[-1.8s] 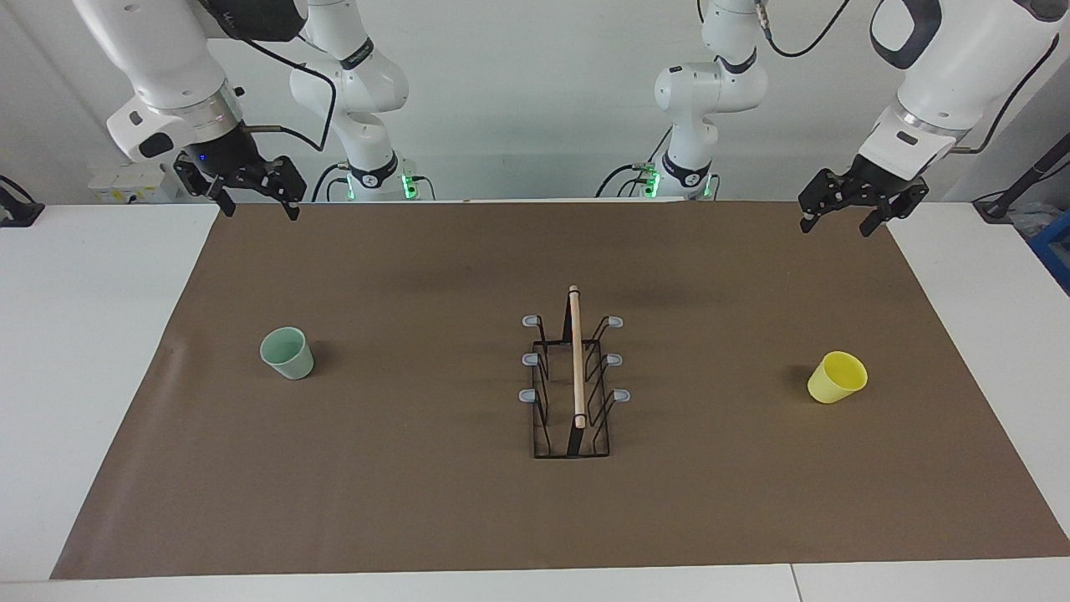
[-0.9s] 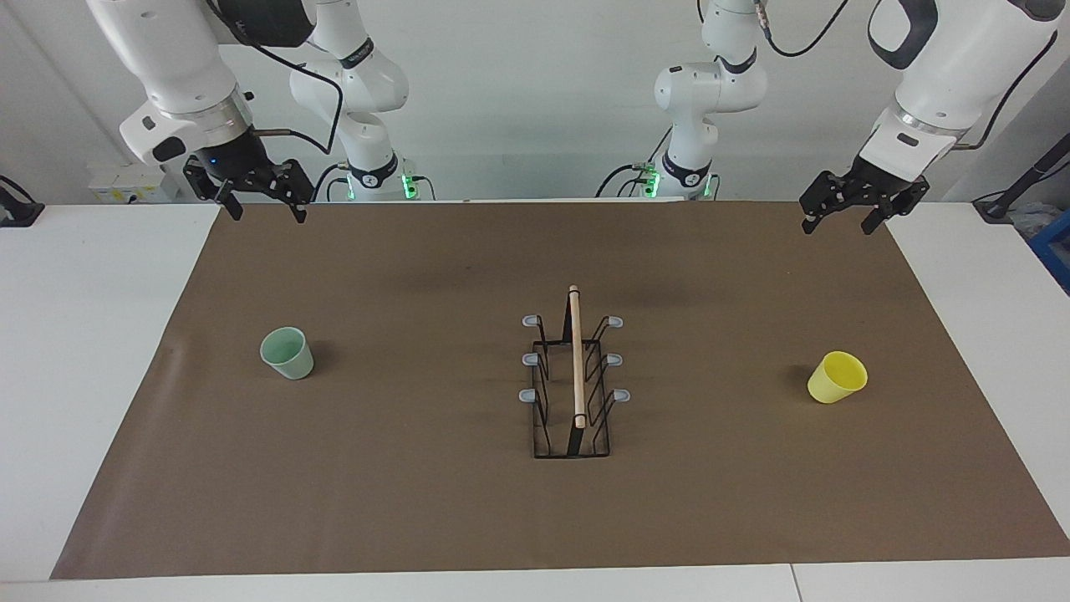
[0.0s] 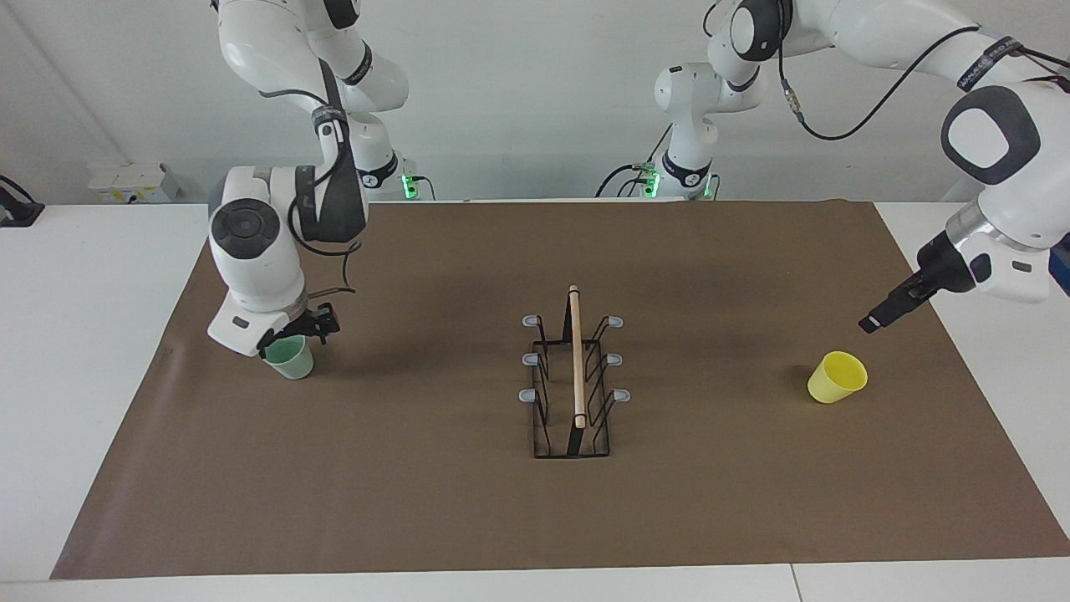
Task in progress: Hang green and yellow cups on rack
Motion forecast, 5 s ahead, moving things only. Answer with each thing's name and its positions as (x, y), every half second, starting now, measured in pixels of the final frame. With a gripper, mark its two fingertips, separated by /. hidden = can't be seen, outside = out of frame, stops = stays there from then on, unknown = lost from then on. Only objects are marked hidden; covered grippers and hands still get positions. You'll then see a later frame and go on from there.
green cup: (286, 353) (286, 353) (286, 353) (286, 353) (286, 353) (285, 354) (280, 355) (296, 342) (323, 330) (355, 318) (377, 284)
yellow cup: (838, 378) (838, 378) (838, 378) (838, 378) (838, 378) (838, 378) (836, 382) (832, 388) (832, 384) (834, 362) (807, 337)
robot's left gripper: (868, 325)/(898, 301) (897, 386)/(900, 343) (929, 412)/(912, 367) (923, 425)/(894, 380) (903, 410)/(867, 371) (877, 400)/(837, 367) (859, 409)/(816, 379) (846, 415)/(804, 387) (835, 420)/(803, 400) (850, 396)/(821, 376) (830, 369)/(812, 349)
robot's right gripper: (264, 352)/(319, 340) (293, 368)/(324, 335) (319, 374)/(323, 337) (322, 370)/(317, 334) (311, 374)/(304, 338) (296, 382)/(288, 347) (288, 377)/(283, 352) (288, 363)/(295, 340) (320, 348)/(338, 324) (346, 341)/(372, 317) (368, 302)/(399, 276)

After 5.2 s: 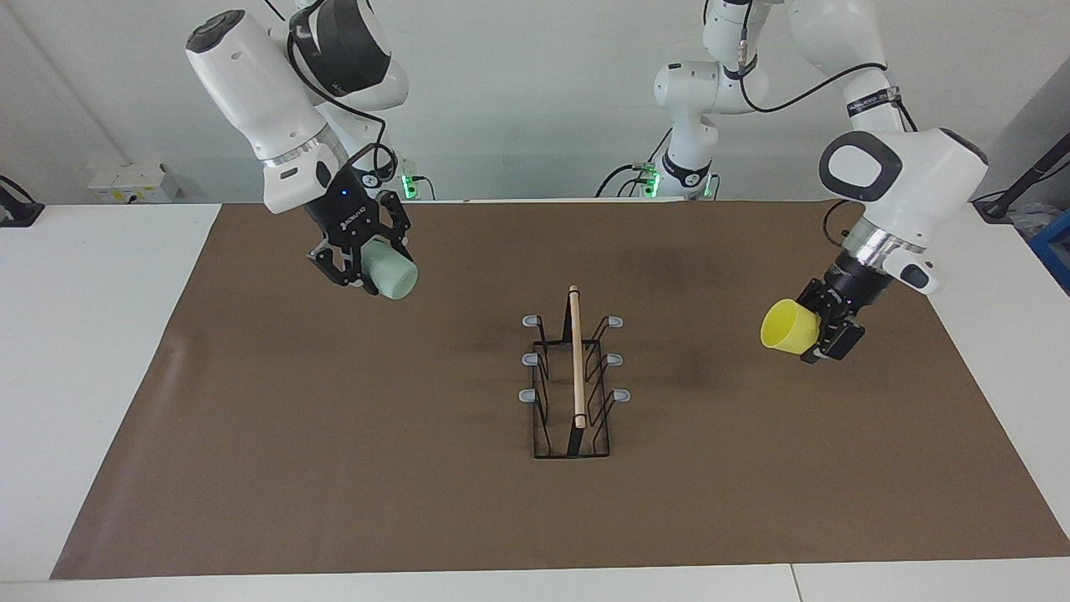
green cup: (385, 269) (399, 264) (396, 254) (410, 251) (441, 256) (486, 259) (502, 272) (512, 286) (527, 288) (530, 300) (531, 310)
yellow cup: (792, 328) (722, 322) (673, 312) (652, 305) (644, 309) (630, 322) (611, 331) stops
robot's left gripper: (808, 364)/(795, 343) (725, 355)/(733, 336) (666, 342)/(689, 325) (649, 333)/(673, 317) (645, 339)/(669, 322) (631, 344)/(655, 328) (623, 340)/(660, 314) (665, 326)/(714, 301) (717, 289)/(774, 278) (768, 250)/(825, 254) (804, 224)/(863, 230)
robot's right gripper: (375, 293)/(405, 265) (394, 292)/(422, 259) (395, 275)/(419, 241) (411, 273)/(433, 239) (436, 282)/(455, 247) (500, 278)/(515, 242) (508, 289)/(521, 253) (517, 303)/(529, 268) (533, 301)/(544, 266) (533, 313)/(545, 280) (536, 322)/(550, 289)

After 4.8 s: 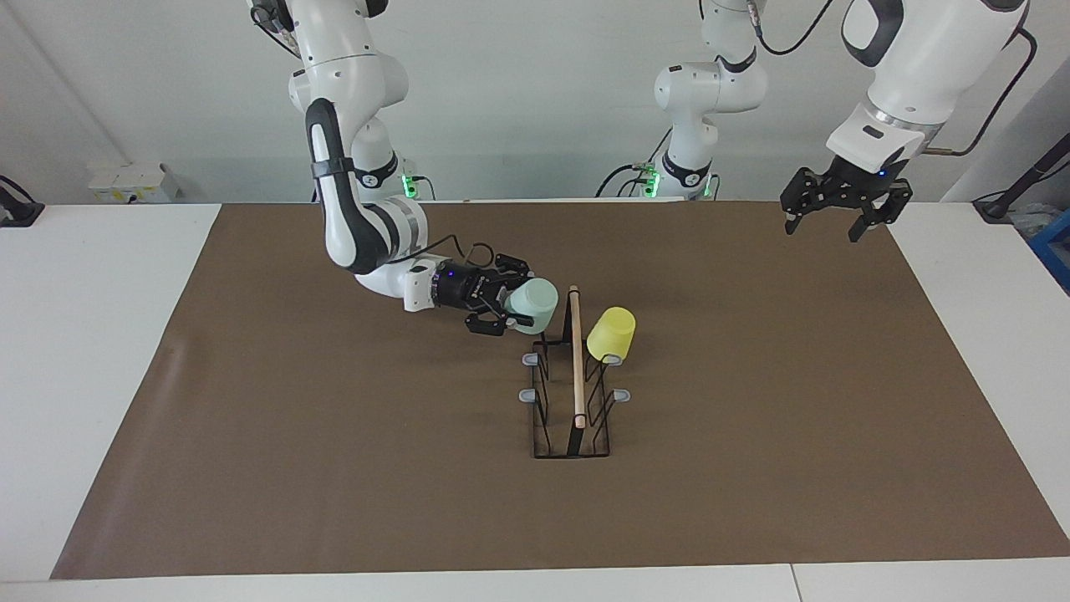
green cup: (532, 306) (531, 315) (530, 323) (530, 330) stops
robot's left gripper: (793, 230)/(852, 236) (811, 222)/(870, 228) (821, 221)/(879, 226) (819, 220)/(877, 225) (818, 220)/(876, 225) (818, 219)/(876, 225) (820, 216)/(878, 222) stops
robot's right gripper: (534, 320)/(548, 287) (536, 326)/(550, 294) (532, 338)/(548, 307) (524, 348)/(544, 308) (510, 346)/(536, 305) (460, 325)/(494, 291) (394, 335)/(424, 310) (332, 350)/(351, 326) (311, 351)/(326, 318) (284, 330)/(316, 294) (252, 297)/(310, 275)

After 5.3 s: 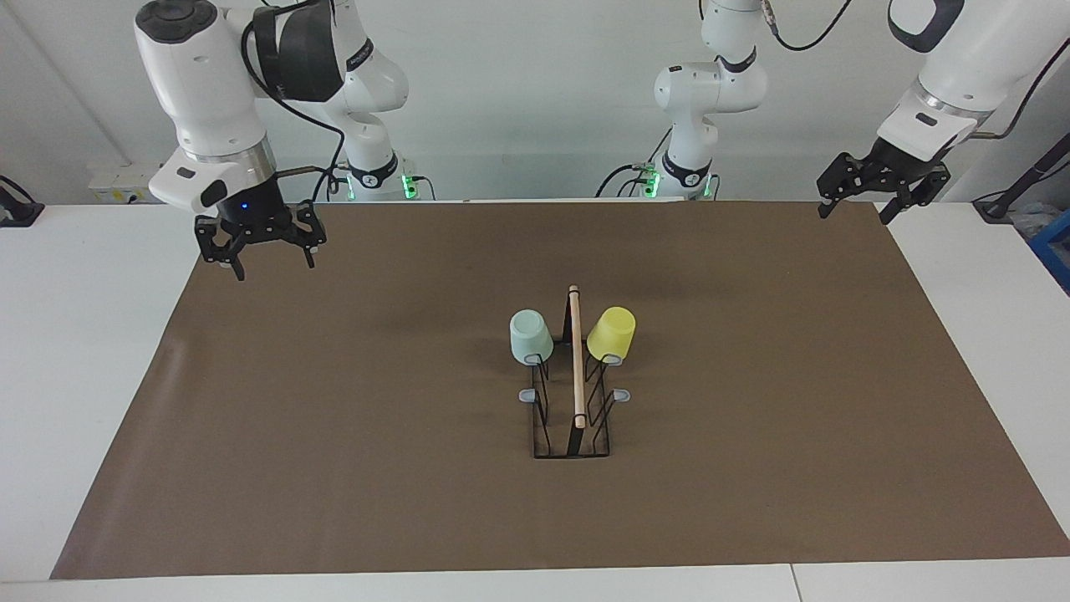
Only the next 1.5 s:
robot's right gripper: (244, 276)/(309, 265) (237, 222)/(300, 220) stops

